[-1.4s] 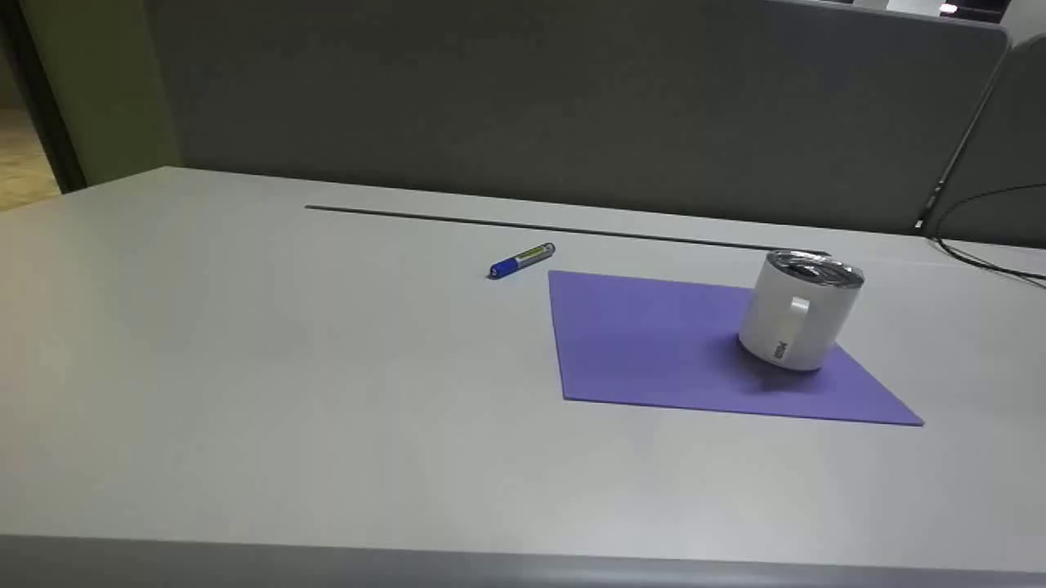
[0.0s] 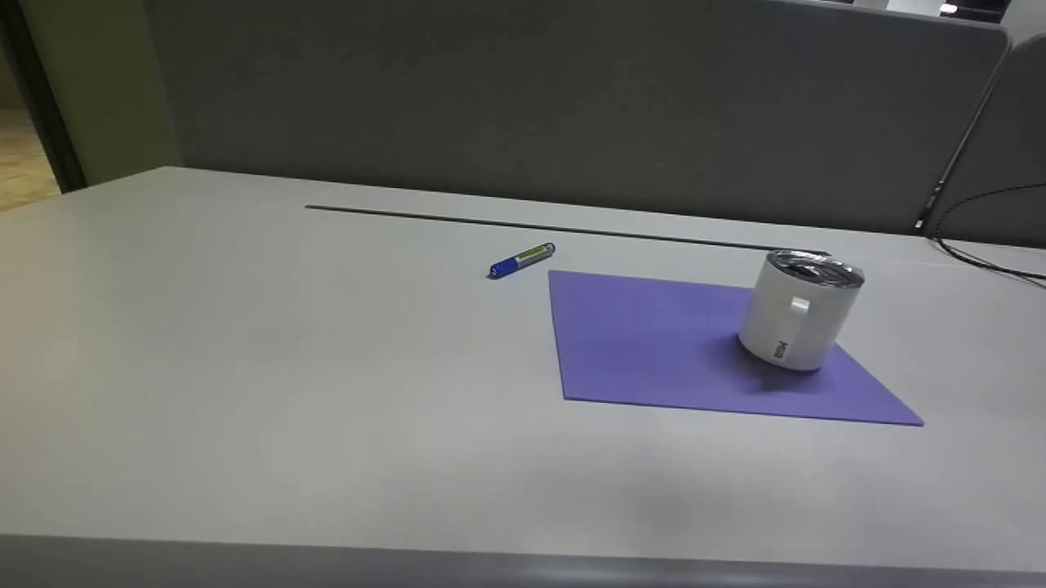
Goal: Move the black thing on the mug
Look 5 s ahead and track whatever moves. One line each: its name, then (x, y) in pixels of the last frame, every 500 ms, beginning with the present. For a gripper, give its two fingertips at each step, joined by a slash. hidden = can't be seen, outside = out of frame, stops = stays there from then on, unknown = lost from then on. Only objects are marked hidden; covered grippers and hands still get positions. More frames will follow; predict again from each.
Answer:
robot gripper: outside (860, 119)/(868, 122) (859, 123)/(867, 127) (847, 158)/(855, 162) (828, 212)/(836, 217) (814, 242)/(822, 247) (803, 256)/(811, 260) (795, 268)/(803, 271) (799, 269)/(807, 272) (802, 269)/(810, 272) (809, 247)/(817, 251)

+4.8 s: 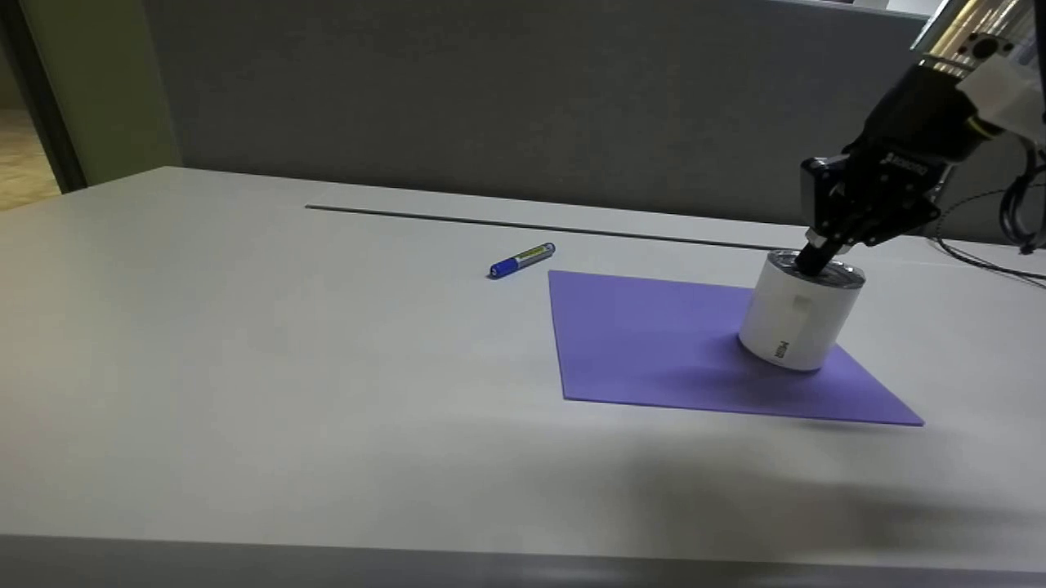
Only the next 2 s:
robot gripper: (804, 269)/(812, 273) (816, 213)/(825, 218) (849, 162)/(857, 165) (857, 138)/(878, 147) (845, 125)/(901, 143)

